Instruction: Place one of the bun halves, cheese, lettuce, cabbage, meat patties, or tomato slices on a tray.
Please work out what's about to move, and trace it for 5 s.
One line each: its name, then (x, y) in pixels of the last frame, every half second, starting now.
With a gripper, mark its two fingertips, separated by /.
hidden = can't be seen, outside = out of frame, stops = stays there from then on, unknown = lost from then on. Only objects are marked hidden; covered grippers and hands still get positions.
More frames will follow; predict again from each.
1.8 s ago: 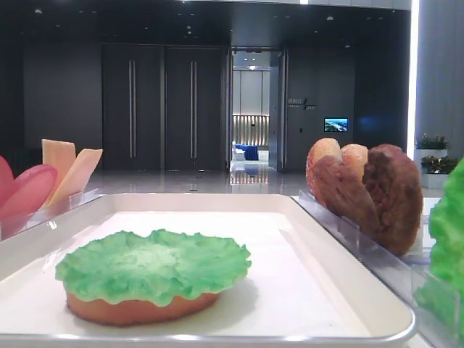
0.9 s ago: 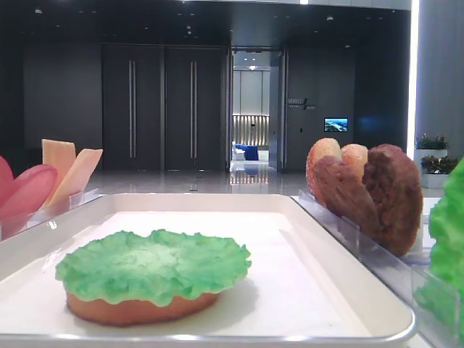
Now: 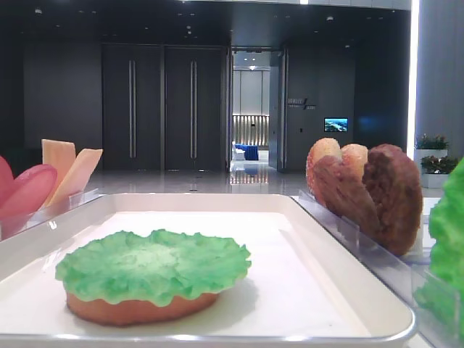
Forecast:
black robot gripper: outside outside outside outside outside outside outside (48, 96)/(0, 100) (59, 116)/(4, 121) (68, 151)/(9, 156) (68, 179)/(9, 184)

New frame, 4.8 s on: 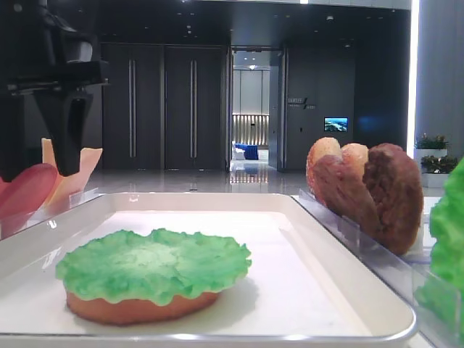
red tomato slice: (22, 203) (22, 203) (22, 203) (22, 203) (22, 203) (24, 194) (29, 177) (43, 144) (26, 85) (13, 96) (1, 115)
black robot gripper: (69, 173)/(10, 179) (66, 186)/(6, 191) (62, 187)/(3, 192) (56, 188)/(3, 191) (49, 188)/(8, 190) (44, 176)/(14, 177) (40, 154)/(14, 155) (50, 119)/(27, 120) (30, 58)/(5, 62) (15, 65)/(2, 71) (1, 77)/(0, 86)

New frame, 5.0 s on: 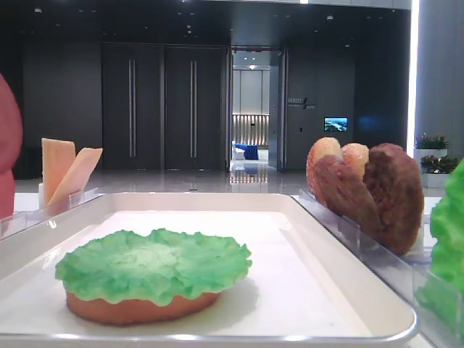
red tomato slice: (0, 116) (60, 102) (112, 133) (156, 173) (129, 224) (153, 197) (164, 208) (170, 228) (168, 232) (159, 242) (158, 247)
green lettuce leaf: (153, 266) (153, 266) (153, 266) (153, 266) (154, 267) (154, 266) (161, 267) (169, 269) stops
brown bottom bun half: (143, 294) (143, 294) (143, 294) (143, 294) (143, 294) (144, 294) (151, 294) (158, 295) stops
black robot gripper: (0, 78)/(0, 87) (53, 67)/(28, 82) (102, 99)/(78, 113) (143, 140)/(122, 155) (111, 197)/(88, 214) (137, 169)/(116, 185) (145, 182)/(125, 199) (149, 205)/(128, 222) (158, 199)/(123, 235) (175, 183)/(106, 252) (174, 146)/(107, 214)

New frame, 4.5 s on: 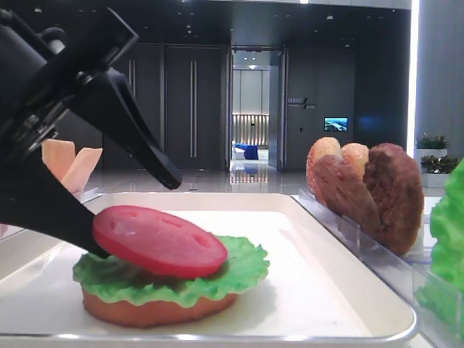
red tomato slice: (160, 241) (158, 247) (156, 253) stops
black robot gripper: (175, 185)/(106, 254) (174, 147)/(107, 215) (173, 109)/(108, 176) outside outside outside outside outside outside outside outside

